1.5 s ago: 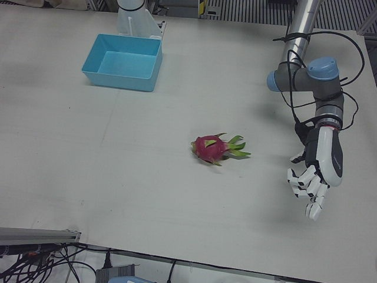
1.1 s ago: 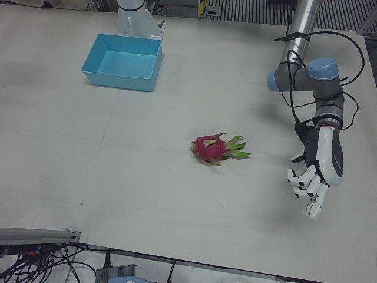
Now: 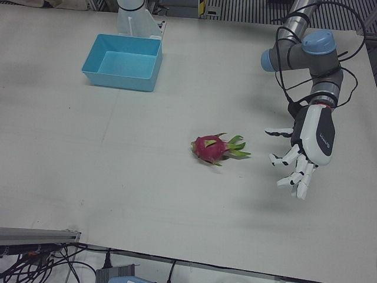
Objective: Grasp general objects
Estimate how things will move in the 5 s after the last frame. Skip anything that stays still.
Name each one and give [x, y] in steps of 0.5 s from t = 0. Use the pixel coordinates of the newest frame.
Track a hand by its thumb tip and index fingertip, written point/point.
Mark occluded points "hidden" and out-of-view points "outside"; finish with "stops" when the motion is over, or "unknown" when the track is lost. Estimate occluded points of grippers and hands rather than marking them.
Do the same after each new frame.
white five-fingered robot hand: [266, 131]/[271, 156] [255, 131]/[248, 155] [245, 130]/[225, 154] [233, 129]/[218, 148] [223, 136]/[209, 160] [217, 139]/[203, 163] [213, 136]/[200, 159] [209, 135]/[196, 156] [205, 135]/[192, 155] [202, 135]/[190, 154] [202, 136]/[191, 152]

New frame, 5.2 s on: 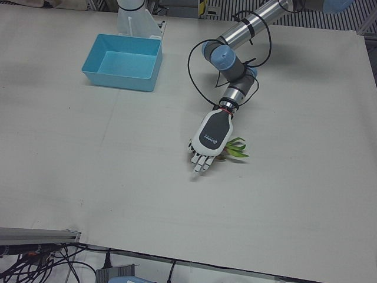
pink dragon fruit with green leaves: [215, 147] [215, 147] [215, 145] [206, 131] [188, 121] [166, 95] [143, 63] [126, 37] [126, 34] stops
white five-fingered robot hand: [201, 136]/[191, 152] [201, 135]/[192, 151] [200, 133]/[191, 149] [192, 119]/[179, 134] [174, 107]/[159, 123] [155, 79]/[138, 92] [136, 47]/[118, 55] [122, 20]/[102, 25] [122, 16]/[98, 21] [123, 12]/[95, 17] [123, 17]/[93, 22]

